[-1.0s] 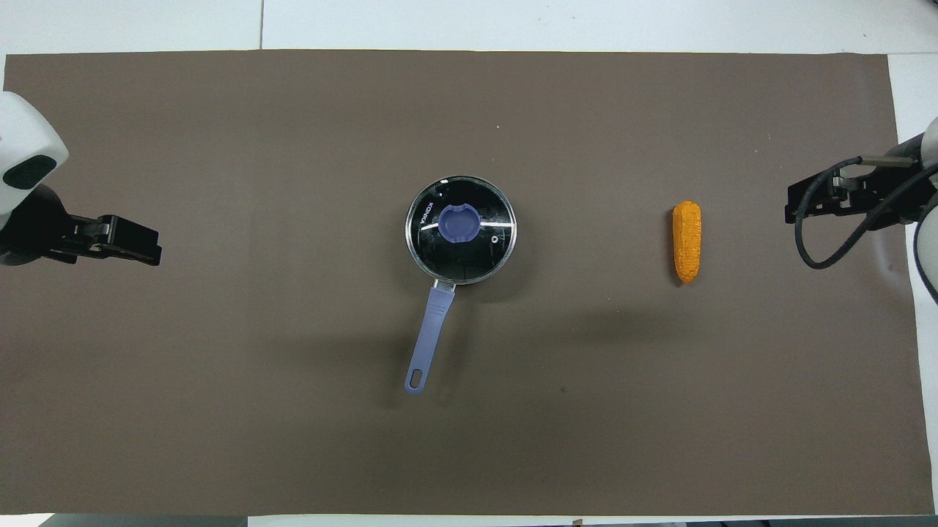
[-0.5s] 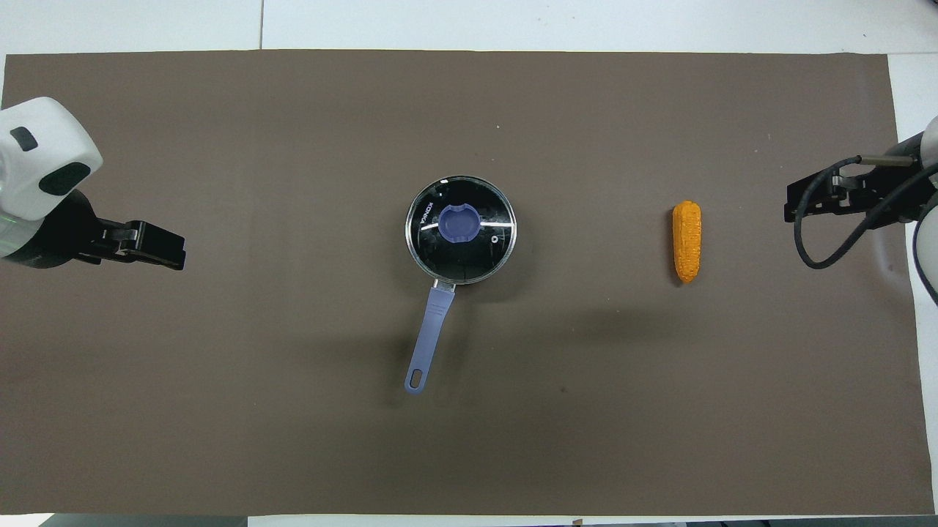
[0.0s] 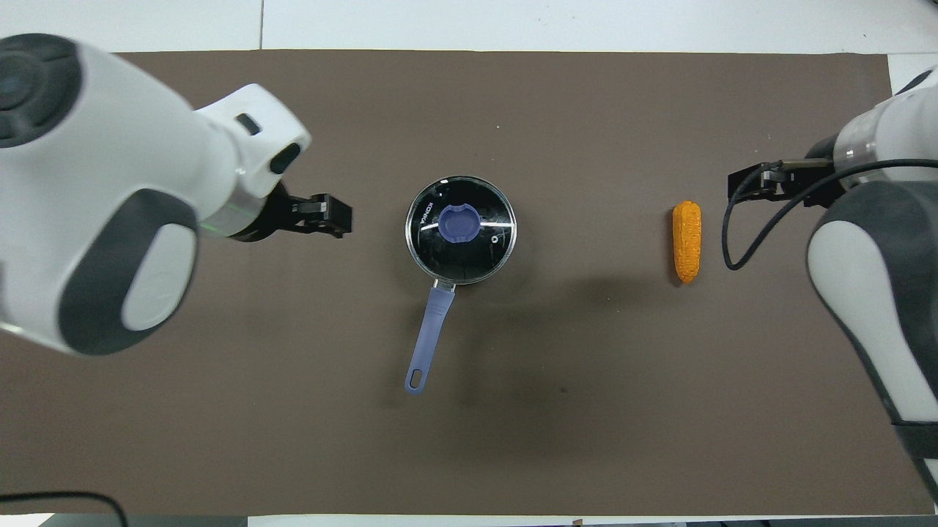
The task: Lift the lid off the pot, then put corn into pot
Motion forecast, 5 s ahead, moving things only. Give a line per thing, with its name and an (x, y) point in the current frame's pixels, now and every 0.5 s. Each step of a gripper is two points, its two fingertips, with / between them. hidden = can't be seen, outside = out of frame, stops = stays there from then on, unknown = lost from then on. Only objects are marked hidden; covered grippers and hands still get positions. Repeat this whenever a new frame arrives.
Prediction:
glass lid with blue knob: (460, 230) (460, 230) (460, 230) (460, 230) (460, 230) (460, 230) (459, 229) (456, 228) (361, 190) (230, 180) (161, 224)
orange corn cob: (686, 242) (686, 242) (686, 242) (680, 242) (676, 237) (671, 233) (660, 229) (649, 225) hidden hidden hidden
robot's left gripper: (333, 225)/(261, 226) (471, 205)/(411, 207) (485, 211)/(426, 213) (484, 216)/(426, 218) (484, 214)/(427, 216) (482, 215)/(428, 217) (476, 217)/(436, 218) (473, 216)/(432, 218) (378, 173)/(331, 182) (234, 165)/(188, 170) (167, 212)/(125, 213)
robot's right gripper: (804, 198)/(734, 196) (715, 220)/(662, 220) (706, 233)/(659, 232) (687, 236)/(666, 236) (680, 232)/(658, 232) (679, 226)/(658, 227) (662, 219)/(640, 221) (659, 217)/(636, 219) (635, 213)/(611, 215) (535, 213)/(509, 213) (468, 210)/(444, 209)

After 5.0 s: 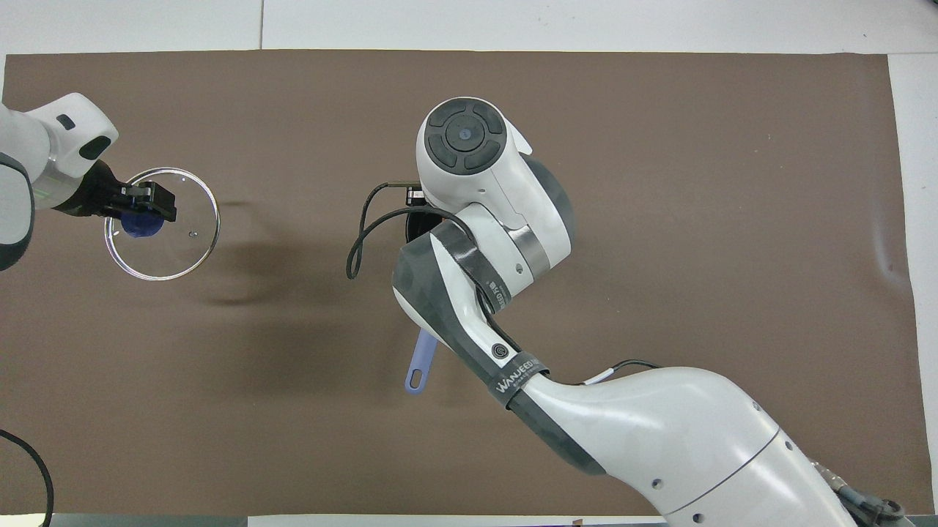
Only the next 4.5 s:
glass lid with blue knob: (161, 224) (175, 249) (185, 259) stops
robot's left gripper: (167, 212)/(125, 213) (181, 241)/(143, 241) (188, 250)/(151, 250) (186, 235)/(132, 235) (164, 212)/(103, 209) (162, 216)/(93, 214) (169, 260)/(96, 257) (150, 251)/(72, 248) stops
robot's right gripper: (468, 210)/(444, 209) (470, 225)/(448, 224) (493, 219)/(439, 215) (582, 178)/(517, 172) (777, 167)/(694, 163) (835, 224)/(756, 222) (870, 241)/(790, 242) (870, 252)/(791, 253) (881, 244)/(802, 243) (878, 245)/(800, 244)

